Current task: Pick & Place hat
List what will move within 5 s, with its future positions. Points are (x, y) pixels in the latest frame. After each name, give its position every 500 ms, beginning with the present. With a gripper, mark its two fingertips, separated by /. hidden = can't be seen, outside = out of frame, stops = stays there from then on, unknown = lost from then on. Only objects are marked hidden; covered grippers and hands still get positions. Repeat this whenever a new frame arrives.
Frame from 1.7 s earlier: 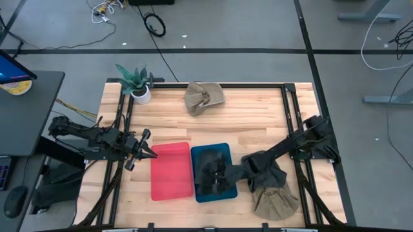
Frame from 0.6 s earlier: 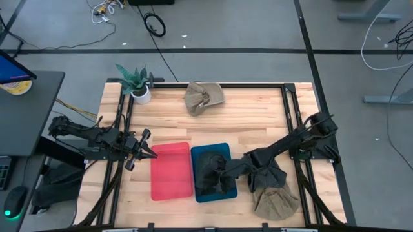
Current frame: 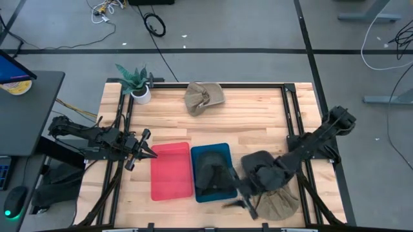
dark grey cap: (263, 171) (263, 171) (263, 171) (263, 171) (263, 171) (263, 171) (263, 171) (264, 171) (265, 171) (254, 174) (235, 180)
robot's right gripper: (223, 209)/(220, 202) (234, 223)/(229, 215) (250, 231)/(245, 222) (244, 220)/(243, 210) (252, 211)/(252, 204) (262, 202)/(264, 195) (262, 202)/(264, 195) (264, 190)/(270, 177) (266, 185)/(267, 183) (255, 183)/(255, 183) (245, 189)/(245, 188)

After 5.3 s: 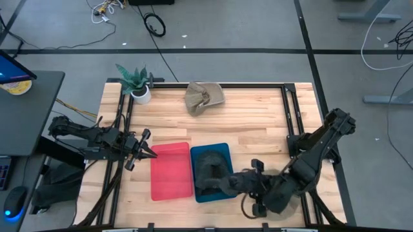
dark grey cap: (223, 184) (223, 190) (213, 180) (213, 178) (213, 177) (210, 175) (208, 174) (207, 172) (204, 170) (206, 173) (206, 173)
robot's right gripper: (239, 191)/(239, 190) (236, 188)/(236, 187) (227, 181)/(227, 180) (215, 171)/(215, 169) (213, 171)/(213, 170) (208, 168)/(208, 166) (207, 172)/(208, 165) (205, 170)/(207, 161) (198, 176)/(198, 167) (197, 167)/(199, 158) (200, 178)/(200, 168)

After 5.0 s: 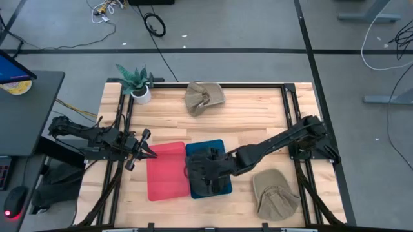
robot's right gripper: (200, 178)/(200, 168) (204, 173)/(205, 164) (205, 175)/(208, 167) (205, 176)/(208, 168) (192, 171)/(193, 162) (196, 169)/(199, 161) (193, 171)/(195, 162) (213, 171)/(216, 162) stops

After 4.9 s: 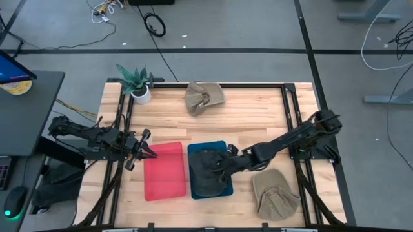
robot's right gripper: (214, 171)/(216, 163) (217, 173)/(219, 164) (226, 183)/(228, 173) (240, 197)/(241, 187) (247, 197)/(250, 188) (246, 202)/(250, 194) (229, 211)/(229, 200) (231, 219)/(225, 209) (229, 219)/(228, 206) (218, 219)/(222, 208) (233, 198)/(241, 193)

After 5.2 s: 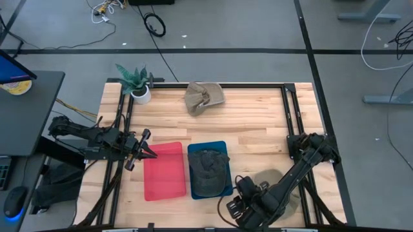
khaki cap: (276, 195) (276, 195) (276, 195) (275, 193) (257, 176) (245, 169) (237, 159) (231, 148) (233, 136) (216, 141) (192, 152)
robot's left gripper: (157, 156)/(156, 158) (157, 156)/(156, 158) (157, 156)/(156, 158) (157, 156)/(156, 158) (157, 156)/(156, 158) (157, 156)/(156, 158) (157, 156)/(156, 158) (157, 156)/(156, 158) (157, 156)/(156, 158) (155, 154)/(154, 155) (153, 148)/(153, 149)
robot's right gripper: (237, 199)/(245, 194) (247, 198)/(255, 192) (253, 196)/(261, 191) (257, 194)/(260, 192) (247, 180)/(247, 180) (245, 175)/(245, 175) (240, 167)/(240, 167) (233, 156)/(234, 156) (234, 149)/(235, 149) (227, 138)/(227, 138) (200, 160)/(200, 160)

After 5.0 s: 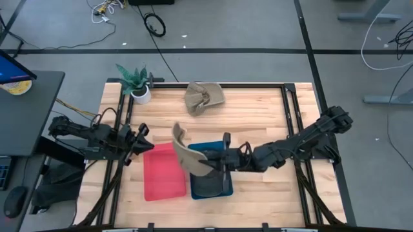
khaki cap: (190, 153) (190, 146) (191, 145) (191, 146) (190, 150) (190, 151) (191, 154) (193, 156) (190, 158) (186, 157) (185, 162)
robot's left gripper: (154, 146)/(153, 148) (148, 143)/(146, 147) (160, 149)/(154, 163) (175, 158)/(176, 169) (180, 151)/(184, 159) (178, 143)/(184, 151) (178, 143)/(184, 151) (182, 147)/(186, 154) (185, 159)/(185, 159) (179, 160)/(179, 160) (188, 174)/(188, 174)
robot's right gripper: (200, 160)/(200, 160) (196, 149)/(196, 148) (196, 149)/(196, 148) (197, 148)/(197, 148) (196, 154)/(196, 153) (196, 159)/(196, 158) (199, 165)/(199, 165) (199, 163)/(199, 163) (198, 162)/(198, 161) (197, 158)/(198, 150) (201, 148)/(203, 137)

